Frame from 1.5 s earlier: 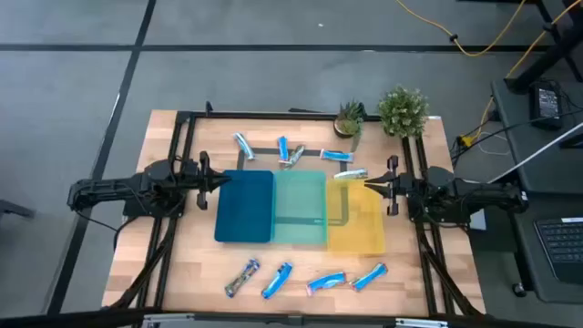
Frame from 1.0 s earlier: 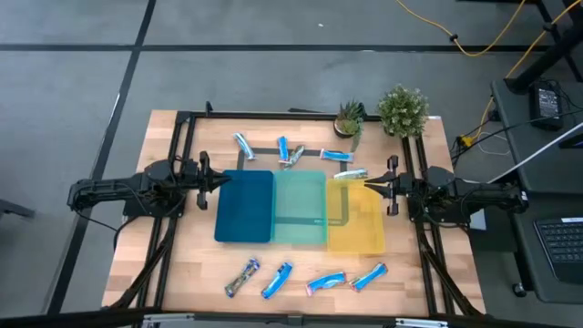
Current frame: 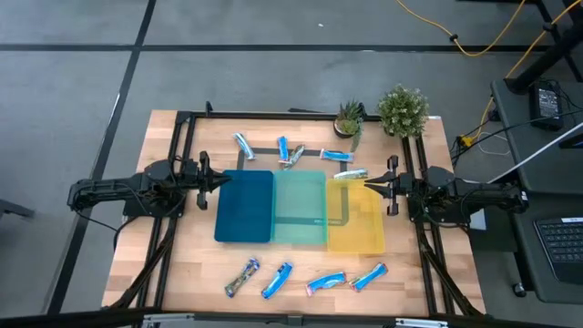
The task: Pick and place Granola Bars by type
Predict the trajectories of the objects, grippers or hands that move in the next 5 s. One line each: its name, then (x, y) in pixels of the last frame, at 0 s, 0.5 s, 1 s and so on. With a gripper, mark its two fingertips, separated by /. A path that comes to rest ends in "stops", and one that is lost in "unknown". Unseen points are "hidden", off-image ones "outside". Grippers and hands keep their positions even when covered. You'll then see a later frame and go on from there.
robot's left gripper: (232, 178)/(232, 179) (232, 178)/(232, 179) (232, 178)/(232, 179) (232, 178)/(232, 179) (232, 178)/(232, 179) (232, 178)/(232, 179) (230, 170)/(230, 170) (214, 141)/(215, 142) (230, 122)/(232, 124) (234, 116)/(241, 126) (239, 120)/(239, 133)
robot's right gripper: (365, 184)/(365, 181) (365, 184)/(365, 181) (365, 184)/(365, 181) (365, 184)/(365, 181) (365, 184)/(365, 181) (365, 184)/(365, 182) (368, 181)/(368, 179) (379, 162)/(379, 159) (384, 138)/(389, 130) (372, 144)/(377, 135) (371, 145)/(376, 136)

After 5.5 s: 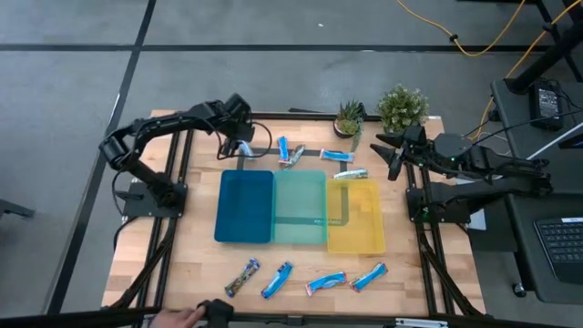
blue and silver granola bar: (244, 146) (244, 146) (244, 146) (246, 146) (248, 138) (241, 134) (233, 130) (229, 132) (237, 153) (243, 172) (242, 184)
robot's left gripper: (247, 131)/(242, 143) (247, 140)/(242, 151) (245, 145)/(241, 154) (243, 148)/(241, 151) (251, 135)/(251, 136) (258, 123)/(258, 123) (242, 129)/(241, 129) (230, 137)/(230, 137) (233, 148)/(233, 148) (245, 178)/(245, 178) (246, 190)/(246, 190)

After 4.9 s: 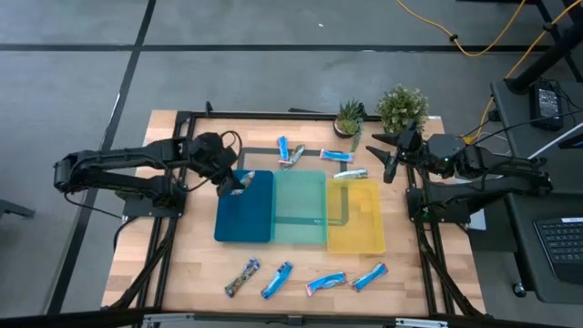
robot's left gripper: (245, 188)/(245, 188) (244, 192)/(244, 192) (243, 194)/(244, 195) (244, 194)/(245, 197) (260, 206)/(261, 209) (254, 235)/(254, 238) (246, 265)/(247, 268) (240, 286)/(241, 288) (239, 276)/(246, 284) stops
robot's right gripper: (367, 147)/(372, 136) (366, 147)/(372, 137) (366, 147)/(372, 137) (366, 147)/(372, 137) (366, 148)/(372, 137) (366, 148)/(372, 137) (370, 139)/(377, 128) stops

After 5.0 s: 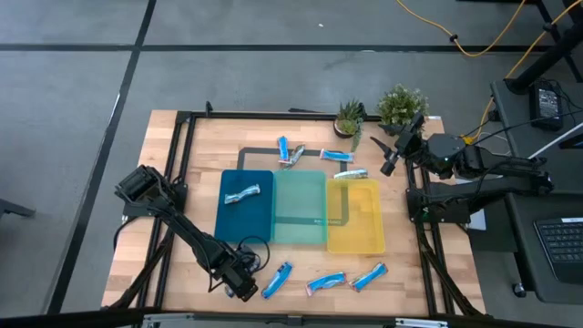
brown and purple granola bar: (242, 277) (242, 280) (265, 265) (277, 208) (278, 178) (285, 165) (296, 167) (302, 169) (299, 178) (298, 189) (298, 189)
robot's left gripper: (236, 277)/(244, 287) (239, 283)/(241, 285) (266, 276)/(267, 277) (281, 214)/(282, 216) (278, 183)/(278, 185) (291, 167)/(291, 168) (298, 162)/(298, 164) (300, 176)/(300, 177) (296, 184)/(296, 185) (294, 193)/(294, 194) (295, 191)/(294, 192)

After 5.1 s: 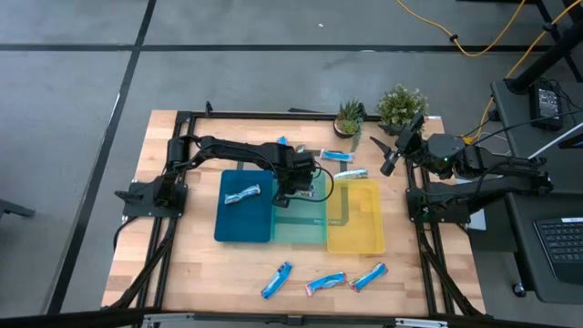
robot's left gripper: (295, 191)/(294, 192) (295, 188)/(294, 192) (297, 187)/(295, 191) (296, 189)/(295, 192) (301, 184)/(300, 187) (289, 206)/(288, 208) (267, 255)/(266, 257) (258, 294)/(258, 296) (285, 299)/(285, 300) (282, 286)/(284, 293) (279, 283)/(283, 296)

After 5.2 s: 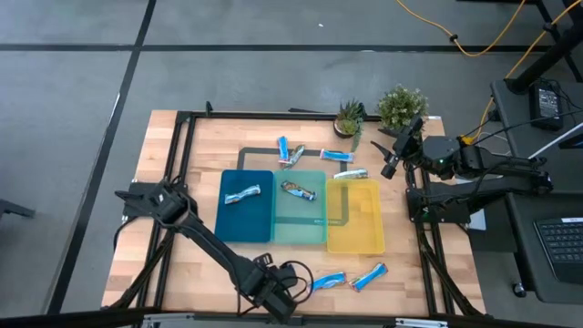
bright blue granola bar: hidden hidden hidden hidden (281, 275) (293, 237) (295, 209) (298, 181) (304, 166) (312, 174) (309, 183)
robot's left gripper: (278, 281)/(282, 294) (273, 282)/(279, 293) (272, 282)/(276, 289) (273, 286)/(274, 288) (275, 282)/(276, 284) (291, 242)/(292, 244) (290, 202)/(290, 203) (290, 178)/(290, 179) (293, 162)/(292, 163) (309, 177)/(309, 179) (296, 196)/(296, 198)

